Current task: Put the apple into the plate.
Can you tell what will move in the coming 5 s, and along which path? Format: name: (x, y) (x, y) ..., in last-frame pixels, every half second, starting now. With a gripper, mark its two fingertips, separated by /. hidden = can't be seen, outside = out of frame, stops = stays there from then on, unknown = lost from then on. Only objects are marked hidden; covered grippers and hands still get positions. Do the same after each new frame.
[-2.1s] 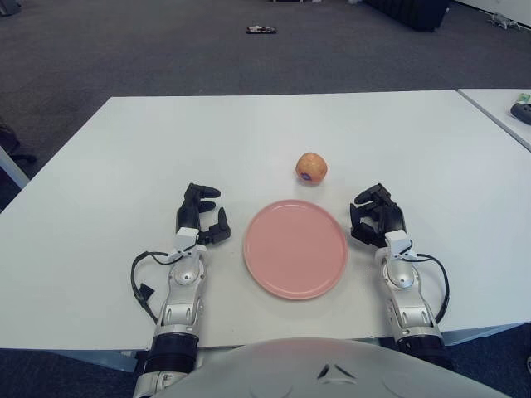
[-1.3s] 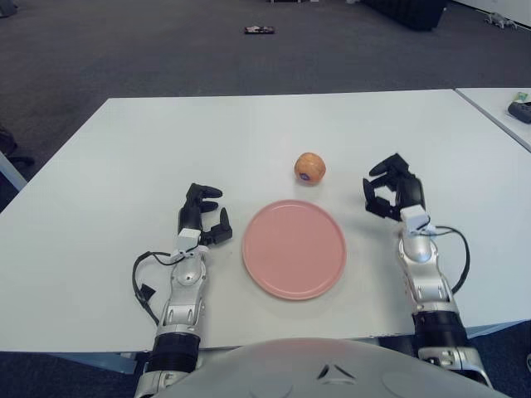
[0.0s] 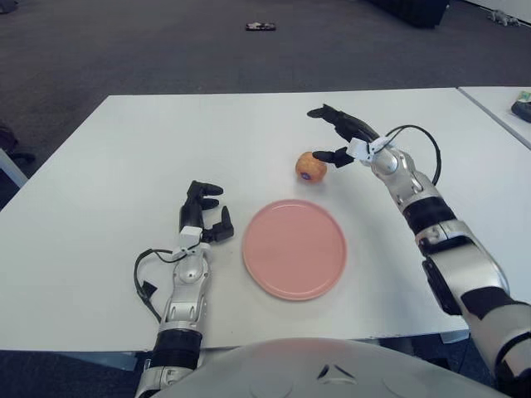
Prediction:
right gripper: (313, 154)/(307, 114) (307, 159)/(298, 109) (304, 172)/(291, 121) (303, 189)/(285, 139) (301, 195)/(283, 147) (298, 192)/(286, 146) (296, 186)/(289, 151) (296, 184)/(290, 160) (298, 185)/(291, 168) (299, 183)/(290, 168) (296, 172)/(287, 155)

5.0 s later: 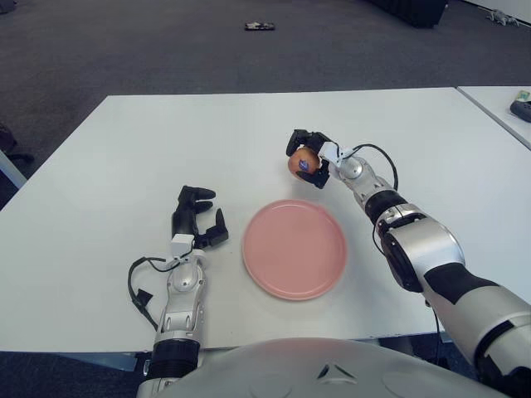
red-yellow apple with blue sticker: (304, 163) (302, 154) (301, 144) (299, 206) (307, 232) (304, 236) (300, 231) (293, 233) stops
right gripper: (296, 172)/(287, 155) (298, 166)/(286, 146) (300, 160)/(285, 136) (309, 230)/(281, 209) (320, 258)/(287, 247) (319, 262)/(288, 257) (315, 258)/(285, 251) (304, 263)/(263, 232) (300, 256)/(248, 202) (305, 231)/(253, 162) (324, 195)/(286, 133)

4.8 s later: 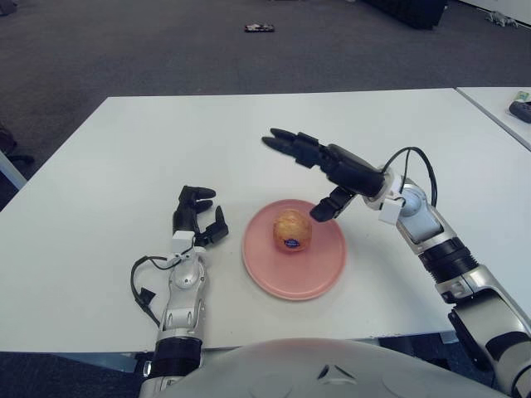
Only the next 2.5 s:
right gripper: (311, 215)/(262, 139) (344, 166)/(322, 124) (354, 177)/(343, 161) (352, 192)/(354, 181) (359, 193)/(362, 185) (363, 193)/(367, 187)

